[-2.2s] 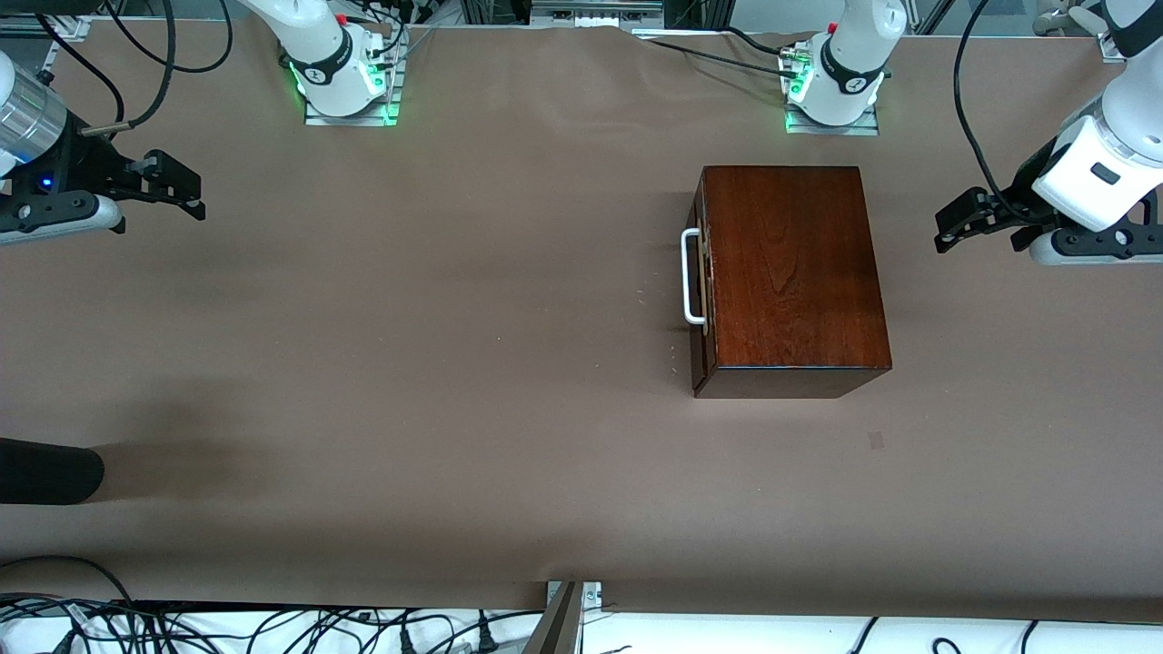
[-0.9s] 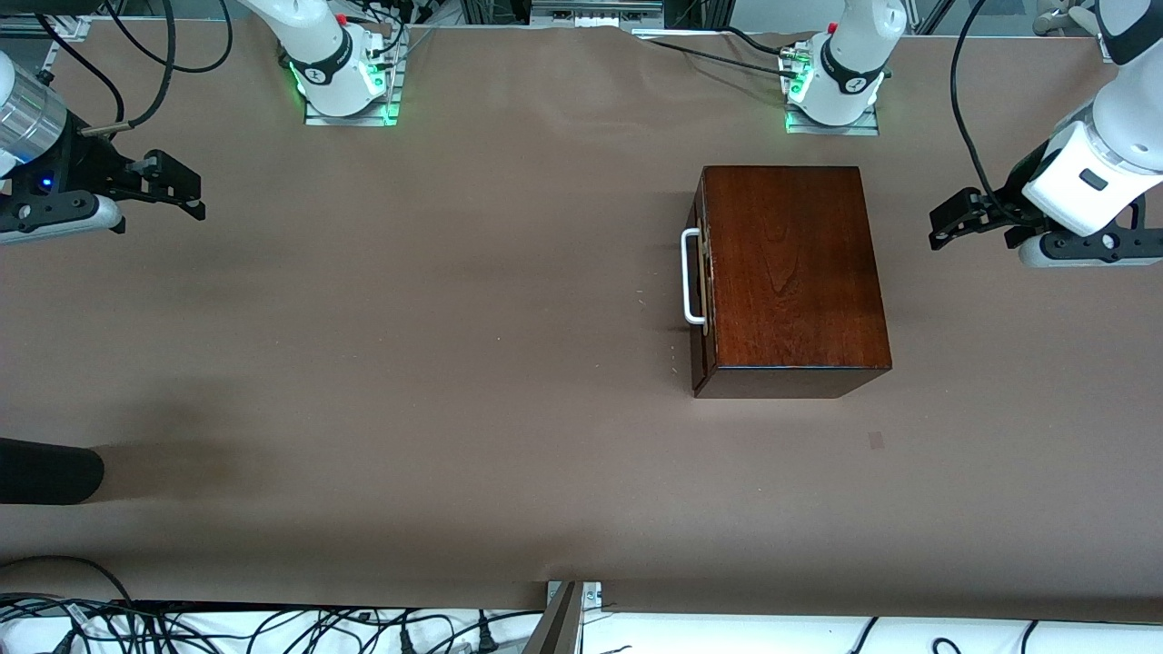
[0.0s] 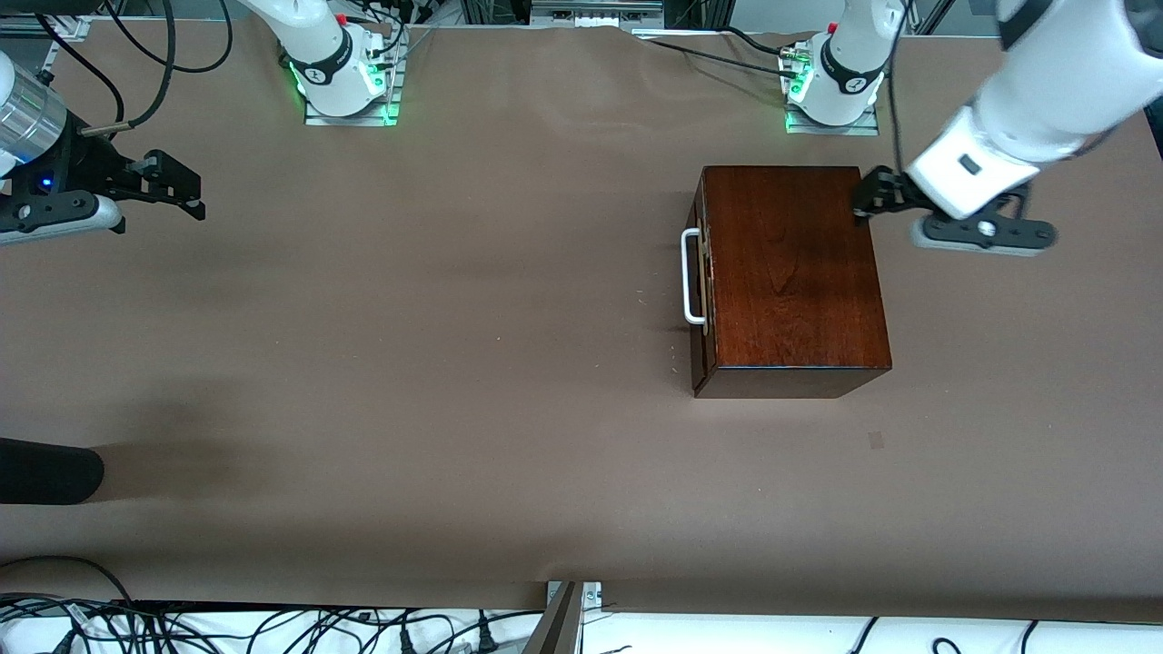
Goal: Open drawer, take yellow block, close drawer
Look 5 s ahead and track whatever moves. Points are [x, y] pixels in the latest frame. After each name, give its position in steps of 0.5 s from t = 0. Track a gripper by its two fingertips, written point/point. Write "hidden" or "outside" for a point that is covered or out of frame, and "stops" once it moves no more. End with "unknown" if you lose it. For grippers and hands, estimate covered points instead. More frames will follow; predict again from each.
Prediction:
wooden drawer with white handle: [774, 280] [774, 280] [774, 280] [774, 280] [774, 280] [771, 280] [761, 280] [752, 280] [746, 280] stops
robot's left gripper: [860, 218]/[930, 224] [723, 238]/[789, 242] [648, 273]/[707, 279] [619, 263]/[673, 264] [642, 270]/[693, 268] [647, 276]/[696, 273] [634, 279]/[683, 275] [610, 289]/[660, 285] [599, 291]/[649, 288] stops

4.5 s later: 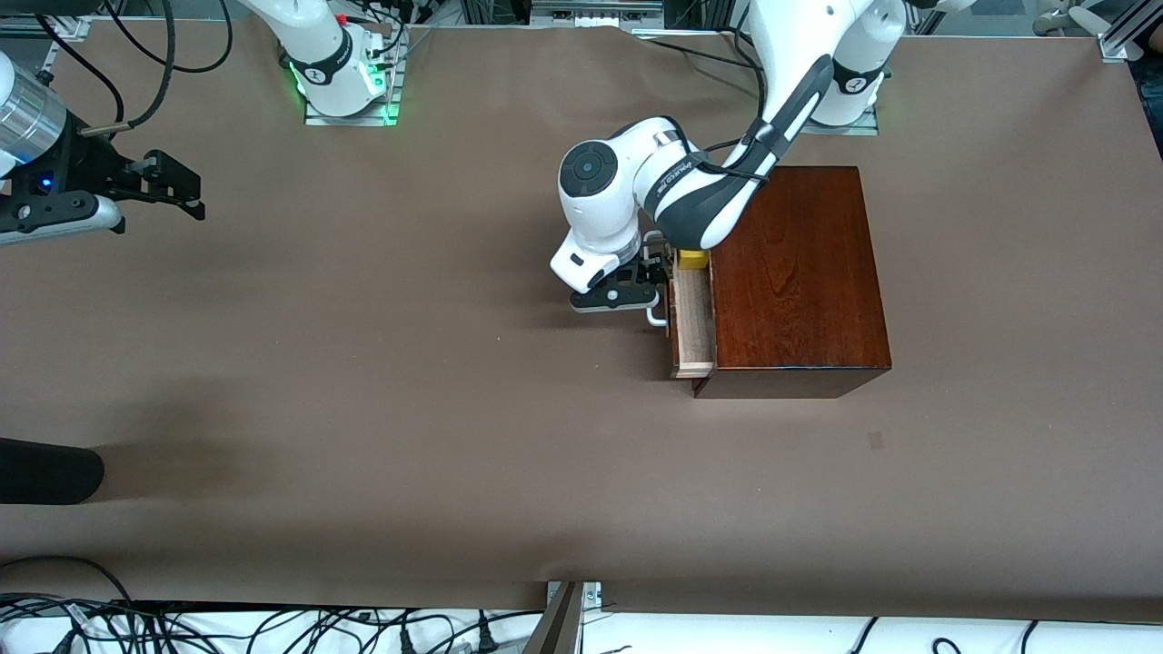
wooden drawer with white handle: [740, 280] [739, 280] [738, 280] [738, 280] [738, 280] [734, 280] [729, 280] [720, 280] [705, 280] stops
yellow block: [694, 249] [693, 249] [693, 249] [692, 249] [692, 249] [691, 249] [685, 249] [676, 249] [661, 249] stops
robot's left gripper: [599, 292]/[649, 288] [597, 293]/[648, 289] [597, 292]/[647, 288] [598, 293]/[648, 289] [602, 299]/[653, 296] [596, 298]/[647, 294] [588, 300]/[639, 293] [584, 300]/[635, 293] [566, 294]/[617, 287] [589, 263]/[643, 251] [697, 233]/[767, 234]

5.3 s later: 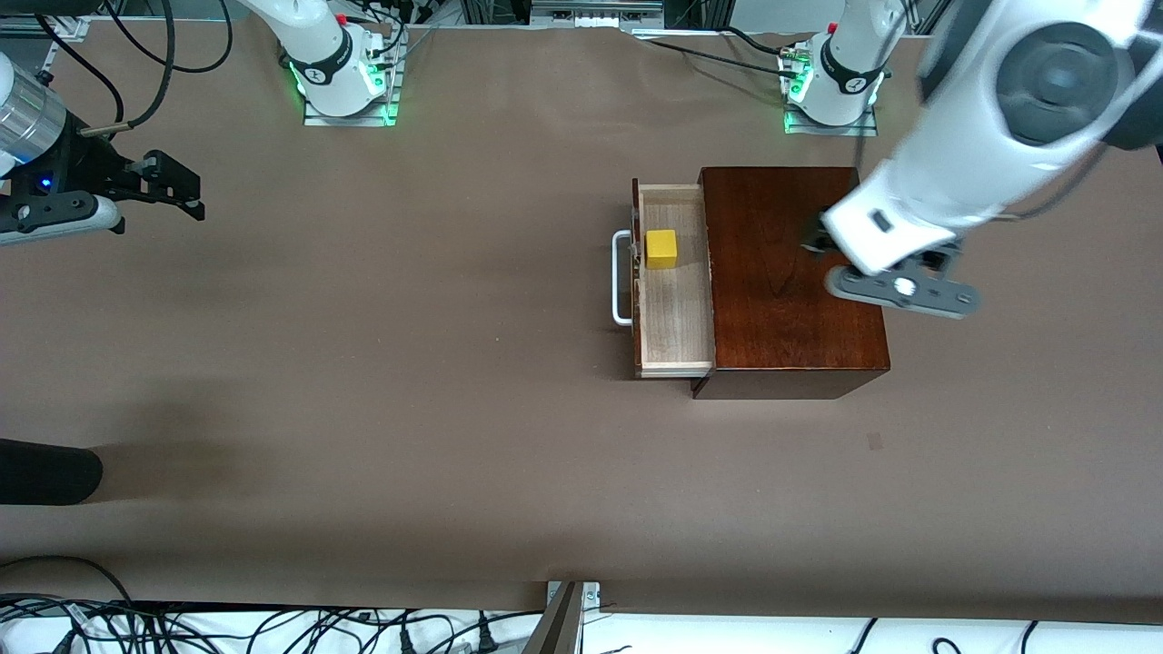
robot's left gripper: [820, 251]/[895, 265] [897, 247]/[972, 269] [953, 240]/[1026, 253] [955, 249]/[1028, 259] [950, 238]/[1024, 249] [950, 238]/[1024, 249] [948, 238]/[1022, 249] [933, 235]/[1007, 248] stops
robot's right gripper: [126, 227]/[199, 215] [132, 228]/[205, 215] [219, 226]/[288, 201] [378, 224]/[432, 185] [552, 200]/[587, 153] [636, 211]/[658, 166] [659, 243]/[667, 200] [660, 256]/[663, 213] [659, 264]/[660, 222] [660, 262]/[660, 235] [647, 254]/[649, 228]

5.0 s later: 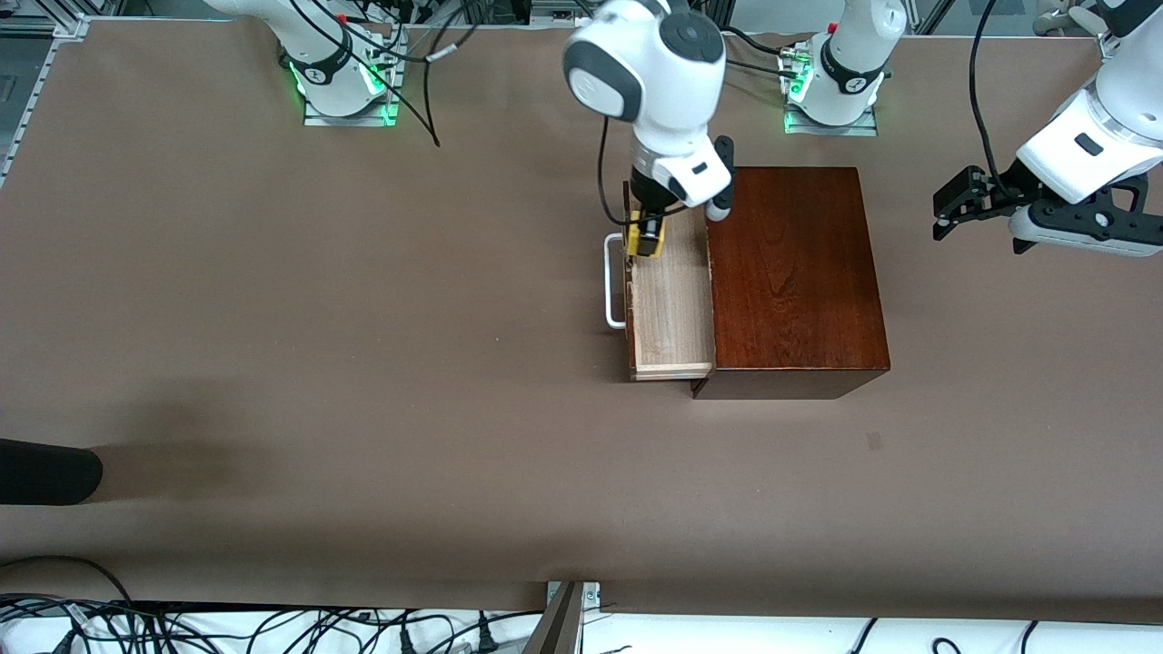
wooden drawer with white handle: [698, 282] [698, 282] [698, 282] [698, 282] [698, 282] [698, 282] [698, 282] [715, 281] [750, 280] [771, 280] [774, 280]
yellow block: [645, 236] [557, 267] [403, 337] [309, 364] [309, 337] [326, 321] [333, 313] stops
robot's left gripper: [938, 232]/[1013, 244] [934, 224]/[1008, 236] [804, 173]/[869, 206] [691, 198]/[723, 252] [609, 224]/[616, 280] [589, 224]/[582, 274] [604, 240]/[595, 287] [618, 238]/[610, 286] [658, 240]/[653, 290] [680, 248]/[677, 298] [678, 242]/[676, 294]
robot's right gripper: [644, 253]/[646, 227] [547, 281]/[567, 252] [360, 356]/[397, 330] [275, 372]/[311, 359] [290, 340]/[320, 334] [311, 323]/[339, 320] [320, 314]/[347, 311] [312, 318]/[349, 314] [261, 315]/[316, 308] [195, 267]/[262, 256] [147, 238]/[218, 223]

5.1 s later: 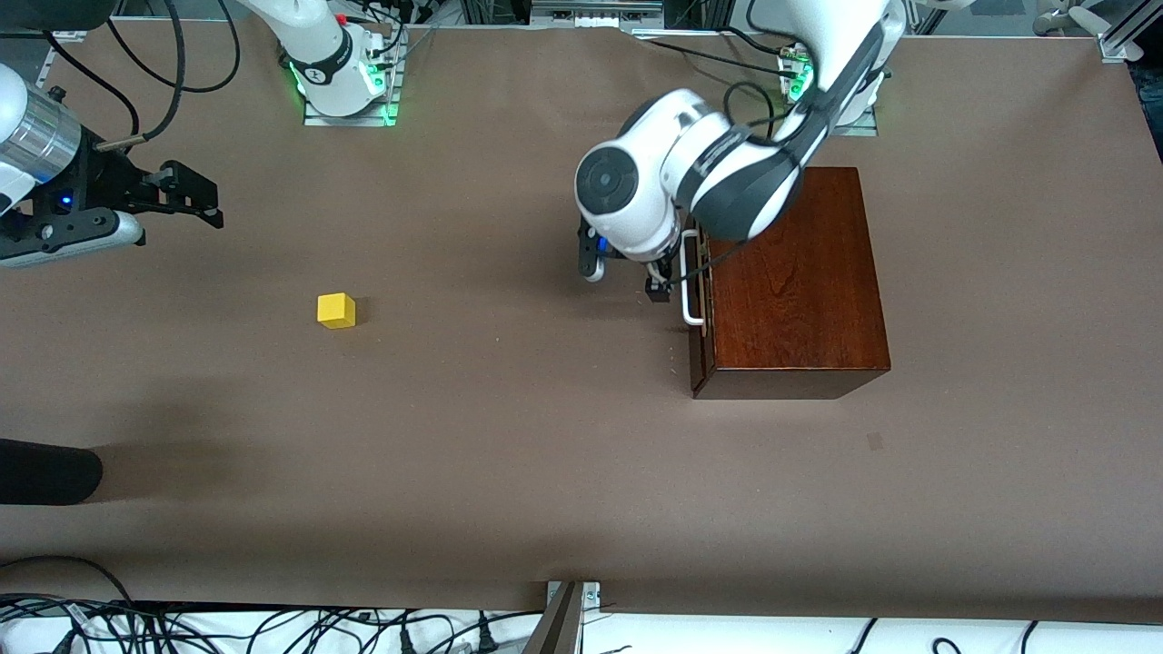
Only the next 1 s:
robot's left gripper: [673, 234]/[670, 287] [756, 238]/[783, 297] [890, 230]/[947, 281]

